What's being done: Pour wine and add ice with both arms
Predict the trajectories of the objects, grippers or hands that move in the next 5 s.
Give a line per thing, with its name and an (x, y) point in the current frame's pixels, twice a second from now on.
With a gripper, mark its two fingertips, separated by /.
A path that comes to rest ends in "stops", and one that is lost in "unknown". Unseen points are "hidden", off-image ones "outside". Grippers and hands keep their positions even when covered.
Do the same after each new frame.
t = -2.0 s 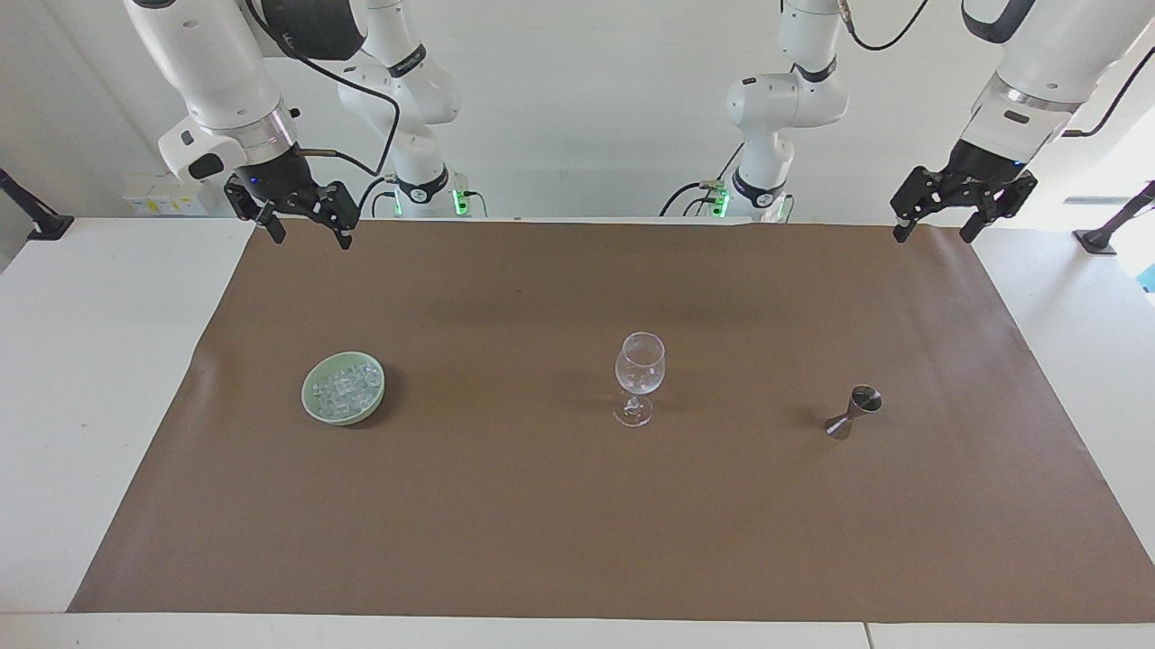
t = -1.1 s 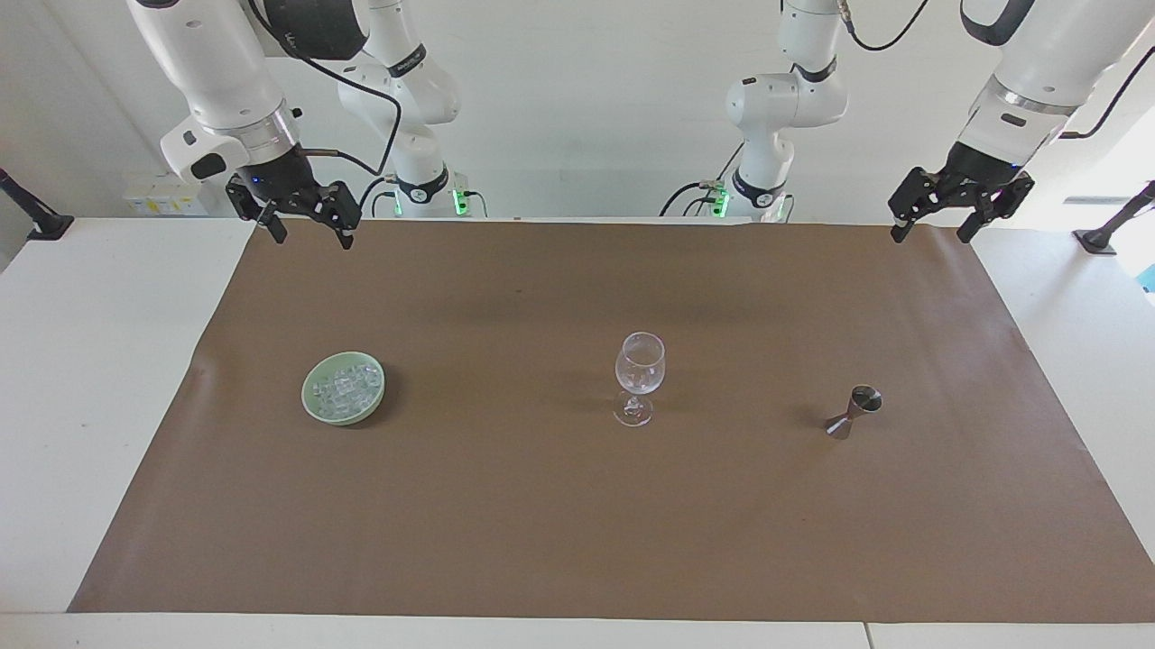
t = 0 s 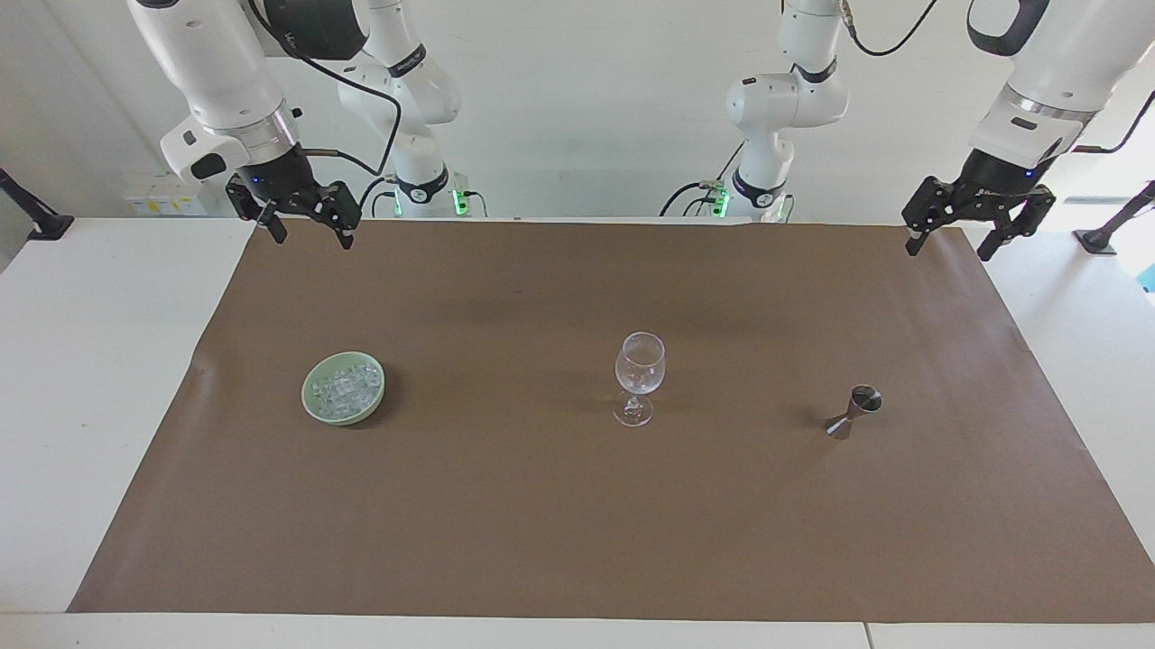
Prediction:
robot's left gripper: (916, 251)/(983, 255) (924, 269)/(989, 273) (931, 301)/(997, 307) (945, 353)/(1002, 350) (952, 380)/(972, 357) (962, 410)/(945, 368) (965, 402)/(938, 354) (958, 399)/(926, 348) (970, 414)/(930, 365) (935, 418)/(898, 372) (909, 415)/(873, 372)

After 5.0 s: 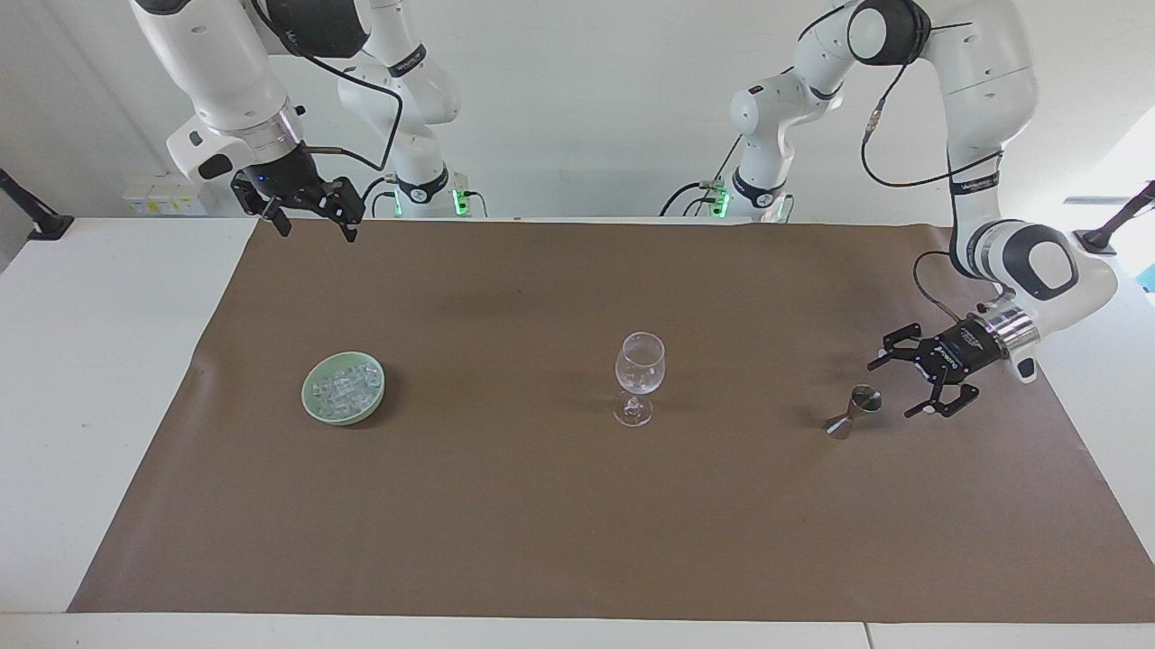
robot's left gripper: (909, 415)/(873, 372) (892, 416)/(854, 376) (880, 423)/(842, 385) (870, 439)/(833, 400) (867, 445)/(831, 407) (857, 443)/(828, 413) (856, 440)/(833, 415) (852, 433)/(844, 424) (855, 433)/(846, 424) (857, 430)/(848, 421) (845, 410)/(836, 401)

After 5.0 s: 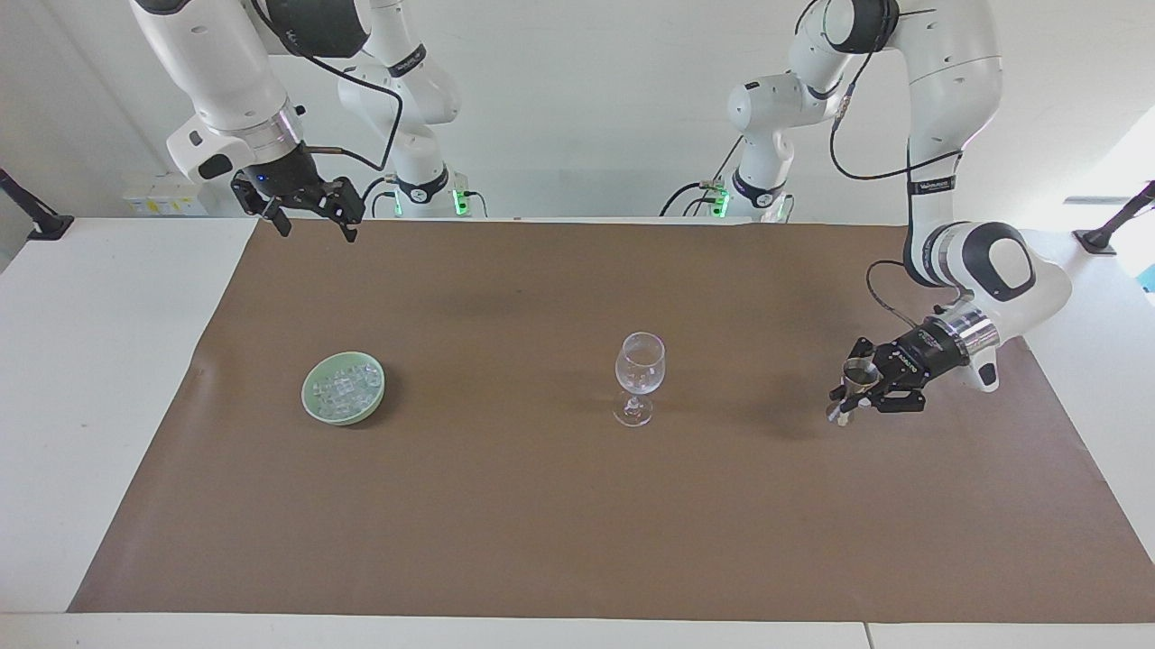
steel jigger: (852, 391) (829, 373) (780, 362) (738, 364) (714, 362) (702, 360) (698, 358) (696, 358) (695, 357) (697, 348) (698, 348)
robot's left gripper: (845, 410)/(836, 401) (826, 391)/(818, 381) (771, 384)/(764, 373) (732, 387)/(726, 377) (709, 386)/(705, 376) (693, 382)/(690, 372) (695, 380)/(693, 370) (688, 377)/(686, 369) (691, 379)/(690, 371) (691, 365)/(691, 358) (693, 366)/(694, 359)

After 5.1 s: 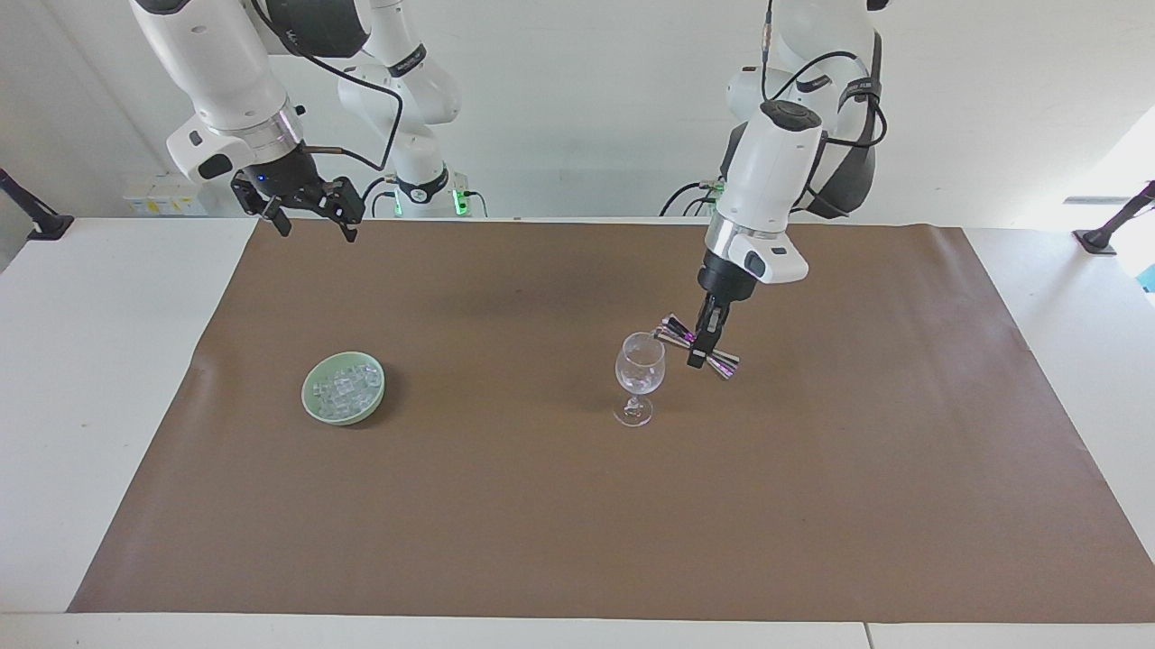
steel jigger: (698, 348) (698, 351) (693, 350) (684, 348) (681, 348) (692, 351) (700, 356) (735, 353) (787, 346) (835, 351) (865, 374)
robot's left gripper: (695, 367)/(697, 360) (692, 368)/(695, 362) (693, 368)/(698, 363) (685, 366)/(691, 361) (681, 366)/(687, 362) (697, 373)/(700, 368) (697, 375)/(698, 369) (726, 373)/(728, 367) (778, 361)/(780, 356) (842, 368)/(838, 361) (863, 395)/(855, 386)
robot's right gripper: (289, 231)/(350, 237) (289, 231)/(350, 237) (289, 231)/(350, 237) (289, 231)/(350, 237) (300, 259)/(358, 264) (300, 288)/(356, 292) (302, 318)/(356, 322) (307, 338)/(360, 341) (310, 355)/(361, 359) (311, 373)/(361, 376) (311, 376)/(361, 379)

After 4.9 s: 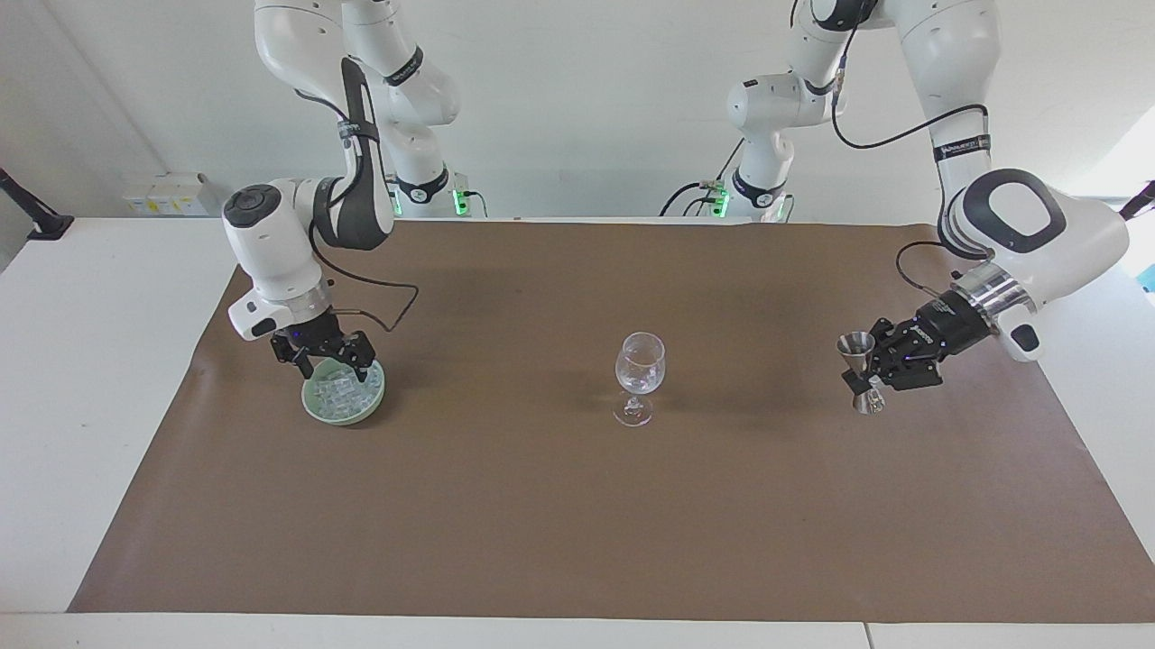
steel jigger: (861, 370) (893, 398) (888, 412) (865, 415) (858, 413) stops
clear ice cube: (343, 389) (343, 389) (343, 389) (343, 389) (343, 389) (341, 388) (341, 387) (333, 382) (345, 369) (427, 352) (521, 331)
robot's left gripper: (856, 390)/(850, 382) (889, 421)/(878, 412) (886, 435)/(874, 426) (860, 437)/(849, 428) (850, 432)/(841, 424) (866, 438)/(838, 412) (873, 431)/(833, 391) (891, 409)/(859, 370) (909, 397)/(893, 364) (894, 374)/(915, 355) (898, 359)/(939, 346)
robot's right gripper: (311, 376)/(361, 379) (316, 383)/(363, 386) (324, 388)/(361, 390) (329, 390)/(357, 391) (331, 391)/(354, 392) (332, 391)/(351, 392) (333, 391)/(350, 391) (326, 387)/(343, 387) (339, 374)/(358, 374) (421, 361)/(440, 359) (512, 340)/(532, 337)

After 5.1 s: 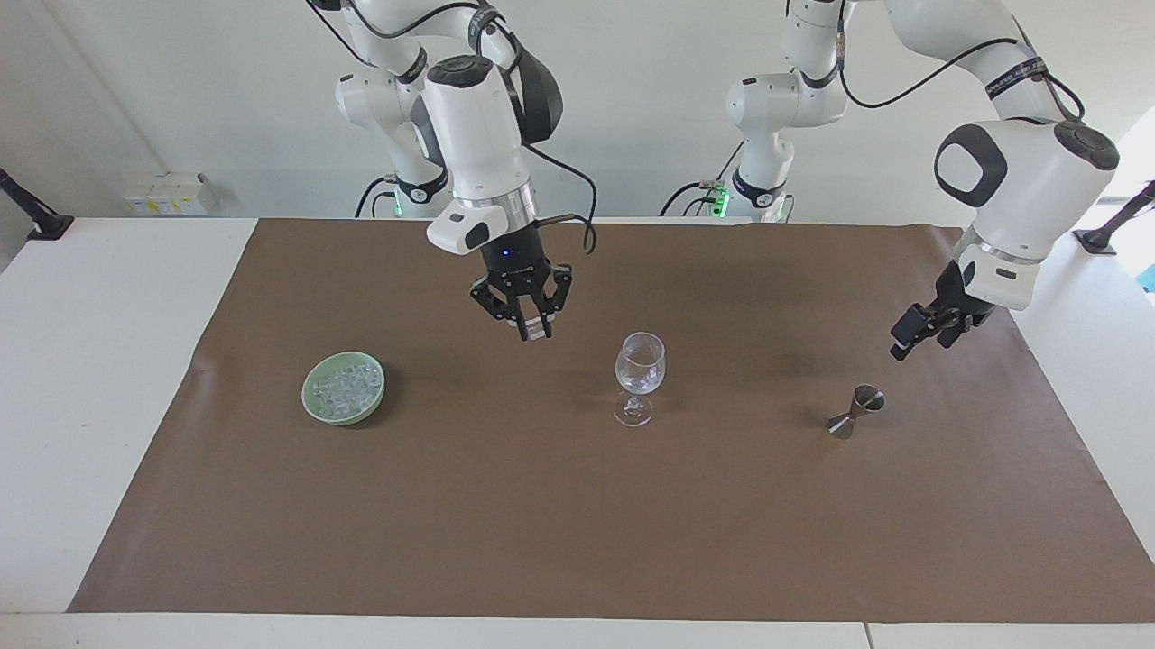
clear ice cube: (534, 328) (596, 321) (639, 328) (652, 338) (649, 344) stops
robot's left gripper: (901, 356)/(944, 344) (933, 329)/(988, 324) (962, 281)/(1025, 278) (995, 270)/(1059, 266) (988, 272)/(1052, 269) (985, 273)/(1048, 269) (975, 268)/(1037, 266) stops
robot's right gripper: (527, 337)/(547, 334) (577, 330)/(597, 326) (648, 338)/(668, 334) (644, 349)/(664, 345) (643, 355)/(662, 351) stops

